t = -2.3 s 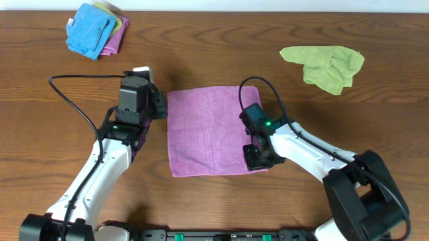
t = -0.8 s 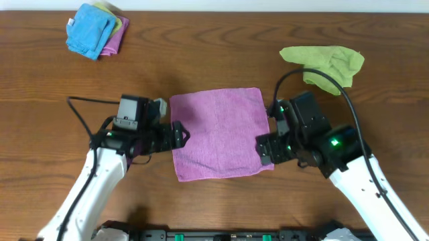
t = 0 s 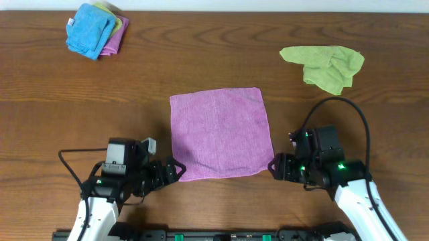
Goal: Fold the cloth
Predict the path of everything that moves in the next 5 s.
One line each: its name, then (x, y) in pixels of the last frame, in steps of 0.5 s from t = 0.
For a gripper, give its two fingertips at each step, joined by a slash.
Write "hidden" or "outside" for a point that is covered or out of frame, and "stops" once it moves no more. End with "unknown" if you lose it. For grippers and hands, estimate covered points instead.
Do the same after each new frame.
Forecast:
purple square cloth: (221, 133) (221, 133) (221, 133) (221, 133) (221, 133) (221, 132) (219, 124) (219, 112) (219, 105) stops
robot's left gripper: (163, 179)/(185, 169) (170, 184)/(187, 173) (174, 181)/(187, 170) (181, 180)/(190, 173) (182, 180)/(189, 174) (182, 167)/(183, 167) (188, 142)/(188, 142) (176, 117)/(177, 117) (180, 88)/(180, 87) (183, 108)/(183, 108) (176, 111)/(177, 110)
robot's right gripper: (269, 167)/(287, 170) (262, 166)/(277, 170) (265, 163)/(278, 167) (264, 163)/(275, 166) (263, 162)/(274, 165) (265, 162)/(265, 162) (261, 143)/(261, 143) (259, 110)/(259, 110) (256, 82)/(256, 82) (260, 110)/(260, 110) (264, 109)/(264, 109)

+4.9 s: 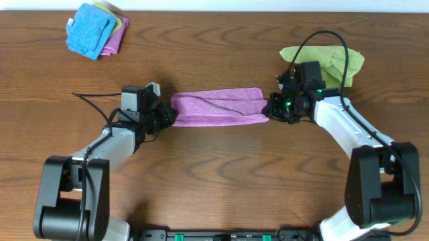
robot's left gripper: (177, 112)/(177, 112) (178, 102)/(178, 102) (176, 91)/(177, 90) (177, 102)/(177, 102) (177, 108)/(177, 108) (176, 109)/(177, 109) (172, 114)/(179, 111) (167, 97)/(169, 97) (170, 89)/(171, 89) (178, 97)/(178, 97) (176, 105)/(177, 105)
robot's right gripper: (264, 112)/(264, 112) (260, 102)/(260, 102) (257, 85)/(257, 85) (260, 103)/(260, 103) (259, 107)/(259, 107) (261, 107)/(261, 107) (251, 106)/(273, 112) (270, 92)/(277, 94) (262, 101)/(262, 101) (264, 106)/(264, 106) (263, 105)/(263, 105)

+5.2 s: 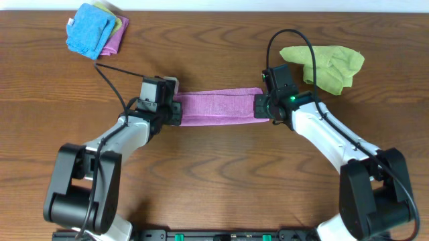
robot's left gripper: (177, 108)/(177, 108) (178, 110)/(178, 110) (178, 110)/(179, 110) (178, 110)/(179, 110) (178, 110)/(179, 110) (179, 111)/(179, 111) (202, 116)/(202, 116) (208, 114)/(208, 114) (215, 114)/(215, 114) (213, 112)/(213, 112) (204, 112)/(205, 112)
robot's right gripper: (264, 106)/(264, 106) (264, 107)/(264, 107) (260, 107)/(285, 112) (257, 102)/(273, 111) (253, 101)/(263, 109) (258, 108)/(258, 108) (242, 94)/(242, 94) (233, 102)/(233, 102) (231, 105)/(231, 105) stops

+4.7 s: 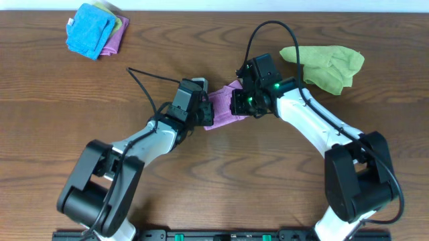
purple square cloth: (227, 106) (226, 106) (226, 106) (226, 105) (226, 105) (225, 105) (219, 107) (213, 109) stops
robot's left gripper: (210, 108)/(210, 108) (203, 112)/(203, 112) (202, 114)/(203, 114) (204, 112)/(204, 112) (206, 109)/(207, 109) (187, 91)/(188, 91) (159, 120)/(160, 120) (157, 125)/(158, 125) (157, 127)/(158, 127) (155, 130)/(156, 130) (141, 130)/(154, 128)
robot's right gripper: (231, 108)/(231, 108) (231, 107)/(231, 107) (231, 107)/(231, 107) (230, 108)/(230, 108) (230, 108)/(230, 108) (229, 106)/(229, 106) (216, 106)/(216, 106) (209, 112)/(209, 112) (202, 117)/(210, 113) (185, 127)/(194, 122) (214, 87)/(231, 80)

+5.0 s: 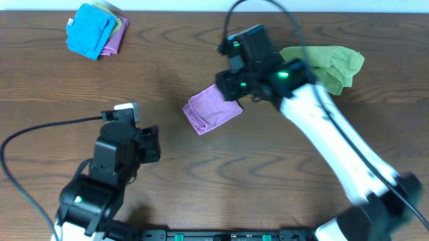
purple square cloth: (212, 108) (213, 108) (216, 106) (218, 105) (226, 100) (229, 98) (229, 98) (229, 98) (231, 100) (223, 104) (217, 101)
robot's left gripper: (142, 130)/(157, 128) (170, 140)/(194, 133) (180, 134)/(198, 123) (194, 121)/(208, 109) (204, 110)/(217, 97) (204, 110)/(218, 98) (205, 110)/(218, 98) (205, 111)/(218, 98) (208, 112)/(221, 101) (209, 115)/(219, 106) (213, 113)/(213, 113)
robot's right gripper: (218, 85)/(236, 78) (287, 114)/(331, 102) (328, 160)/(379, 151) (329, 158)/(380, 152) (295, 122)/(333, 120) (267, 94)/(267, 94) (255, 85)/(255, 85) (252, 89)/(252, 89) (247, 93)/(247, 93) (237, 96)/(237, 96) (261, 94)/(261, 94)

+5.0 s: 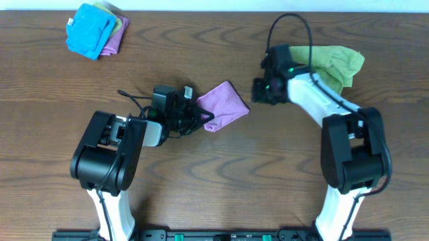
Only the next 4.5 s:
purple square cloth: (222, 106) (153, 24) (94, 9) (70, 8) (75, 8) (86, 15) (89, 23) (87, 26) stops
robot's left gripper: (213, 115)/(213, 115) (155, 18)/(155, 18) (87, 12)/(87, 12) (70, 10)/(70, 10) (82, 14)/(82, 14) (89, 19)/(89, 18) (90, 33)/(95, 21) (80, 39)/(84, 20) (88, 42)/(88, 23) (86, 54)/(84, 34)
robot's right gripper: (259, 95)/(259, 95) (280, 67)/(280, 67) (291, 73)/(291, 73) (287, 78)/(287, 78) (286, 79)/(286, 79) (284, 80)/(284, 80) (279, 81)/(279, 81) (279, 81)/(279, 81) (272, 83)/(272, 83) (270, 84)/(270, 84)

